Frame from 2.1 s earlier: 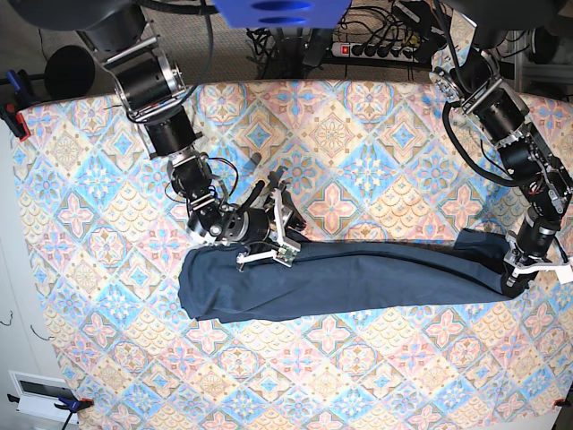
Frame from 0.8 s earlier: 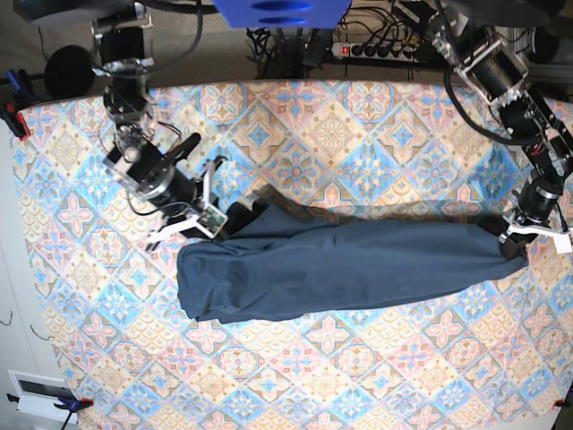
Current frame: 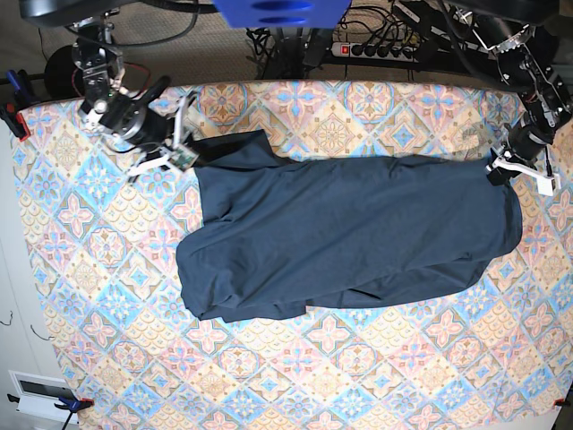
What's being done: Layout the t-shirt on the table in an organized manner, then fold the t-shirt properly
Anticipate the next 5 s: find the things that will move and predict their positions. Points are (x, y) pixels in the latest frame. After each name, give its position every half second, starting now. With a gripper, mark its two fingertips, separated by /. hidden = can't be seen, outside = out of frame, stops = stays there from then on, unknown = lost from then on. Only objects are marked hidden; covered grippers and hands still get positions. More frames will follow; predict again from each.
dark blue t-shirt: (339, 229) (339, 227) (337, 227) (334, 227) (320, 226) stops
robot's left gripper: (490, 175)/(489, 176) (512, 157)/(490, 168) (507, 131)/(483, 141) (502, 159)/(476, 166) (504, 206)/(486, 222) (463, 227)/(437, 235) (477, 219)/(461, 227) (462, 210)/(443, 218) (463, 238)/(463, 238) (470, 244)/(470, 244) (473, 207)/(455, 221)
robot's right gripper: (193, 160)/(192, 161) (211, 167)/(210, 168) (162, 189)/(161, 190) (141, 197)/(140, 198) (100, 210)/(99, 211) (100, 210)/(99, 211) (101, 210)/(100, 211) (100, 209)/(99, 209) (100, 207)/(99, 208) (101, 206)/(100, 207) (106, 205)/(105, 206)

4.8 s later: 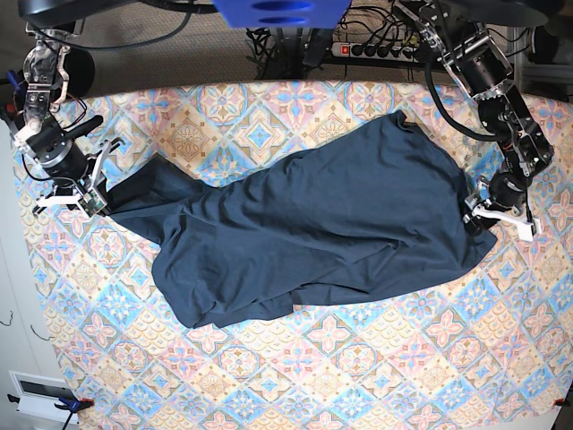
dark blue t-shirt: (319, 225) (319, 225) (318, 225) (309, 243) (304, 247) (301, 245) (304, 247) (304, 248) (310, 245) (315, 236) (318, 231)
robot's left gripper: (483, 216)/(468, 226) (460, 215)/(447, 225) (451, 225)/(444, 230) (490, 268)/(489, 269) (503, 284)/(499, 289) (497, 251)/(484, 262) (450, 186)/(434, 193) (401, 193)/(383, 203) (440, 203)/(439, 204) (464, 162)/(462, 163) (426, 153)/(410, 153)
robot's right gripper: (100, 206)/(99, 207) (106, 204)/(105, 205) (106, 205)/(105, 206) (104, 205)/(103, 206) (103, 206)/(102, 207) (108, 202)/(107, 202) (115, 222)/(114, 223) stops

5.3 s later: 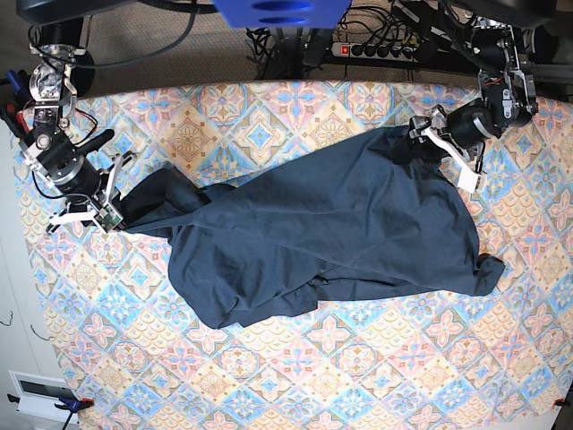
dark blue t-shirt: (318, 231) (318, 231) (310, 229) (274, 219) (236, 206) (236, 206) (236, 208) (238, 209) (246, 208) (269, 221) (278, 234)
robot's left gripper: (418, 151)/(394, 151) (387, 144)/(387, 144) (440, 132)/(439, 132) (450, 122)/(449, 122) (429, 153)/(428, 153) (414, 189)/(392, 205) (401, 220)/(400, 221) (404, 206)/(403, 207) (432, 178)/(431, 178) (475, 317)/(475, 317) (479, 285)/(462, 311)
robot's right gripper: (115, 220)/(114, 221) (114, 222)/(113, 223) (93, 228)/(92, 229) (40, 232)/(39, 232) (48, 231)/(47, 232) (52, 230)/(51, 231) (52, 230)/(51, 231) (51, 227)/(50, 227) (69, 246)/(68, 246) stops

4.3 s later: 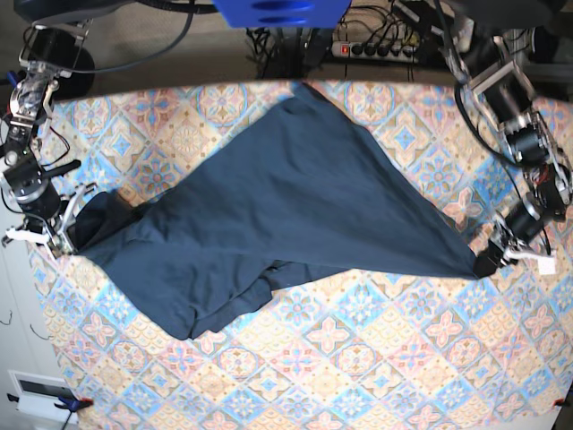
dark blue t-shirt: (265, 216) (274, 229) (283, 241) (285, 244) (285, 244) (285, 245) (291, 251) (290, 250) (287, 245) (286, 240) (286, 240)
robot's left gripper: (471, 264)/(470, 264) (486, 328)/(474, 348) (446, 220)/(423, 233) (382, 170)/(360, 182) (371, 156)/(359, 162) (347, 171)/(347, 171) (463, 176)/(463, 176) (468, 174)/(468, 175) (498, 143)/(494, 144) (386, 134)/(381, 135) (352, 122)/(325, 122)
robot's right gripper: (69, 243)/(68, 244) (70, 242)/(69, 243) (70, 241)/(69, 242) (80, 241)/(79, 242) (80, 237)/(79, 237) (80, 237)/(79, 237) (77, 249)/(76, 250) (78, 245)/(77, 245) stops

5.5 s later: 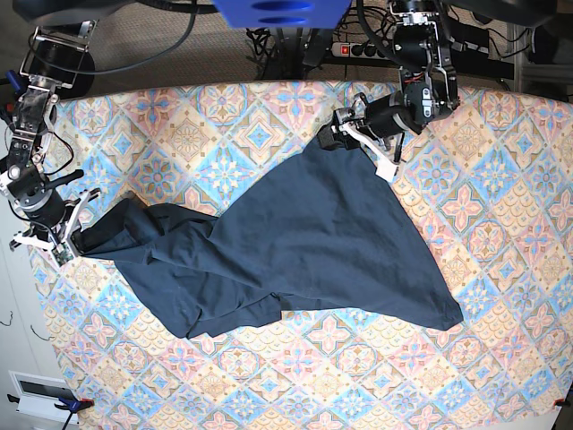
dark blue t-shirt: (286, 240) (286, 240) (280, 238) (280, 238) (285, 244) (290, 250) (295, 243) (295, 229) stops
robot's left gripper: (333, 135)/(317, 138) (355, 134)/(355, 134) (373, 130)/(371, 130) (344, 124)/(319, 125) (348, 141)/(347, 141) (443, 163)/(442, 163) (451, 141)/(450, 142) (463, 125)/(448, 131) (395, 94)/(379, 95) (387, 101)/(370, 104) (363, 123)/(361, 124)
robot's right gripper: (75, 243)/(74, 244) (74, 243)/(73, 244) (61, 244)/(60, 245) (60, 244)/(59, 245) (59, 244)/(58, 245) (84, 236)/(83, 236) (86, 240)/(85, 241) (77, 225)/(76, 225) stops

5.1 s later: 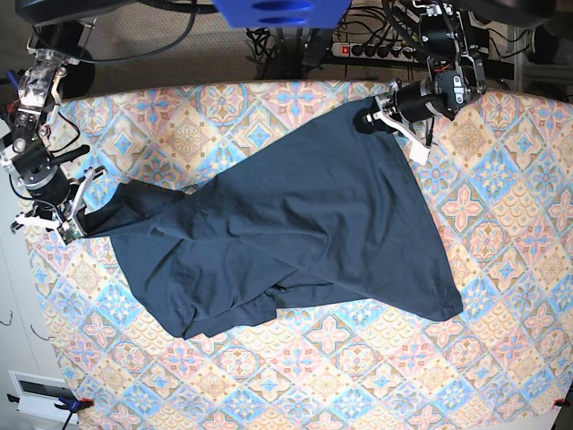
dark blue t-shirt: (295, 228) (284, 251) (281, 289) (266, 348) (247, 370) (274, 322) (326, 270) (334, 236) (336, 221) stops
robot's left gripper: (360, 123)/(358, 123) (426, 213)/(425, 214) (427, 313)/(427, 314) outside outside (485, 318)/(485, 319) (487, 202)/(486, 202) (506, 168)/(504, 168) (503, 159)/(502, 160) (525, 160)/(510, 165) (527, 167)/(510, 173)
robot's right gripper: (76, 226)/(75, 226) (73, 252)/(72, 252) (84, 347)/(83, 348) (58, 427)/(57, 427) outside (82, 322)/(81, 322) (116, 219)/(115, 219) (108, 152)/(108, 153) (102, 145)/(101, 145) (155, 197)/(141, 206) (178, 196)/(164, 200)

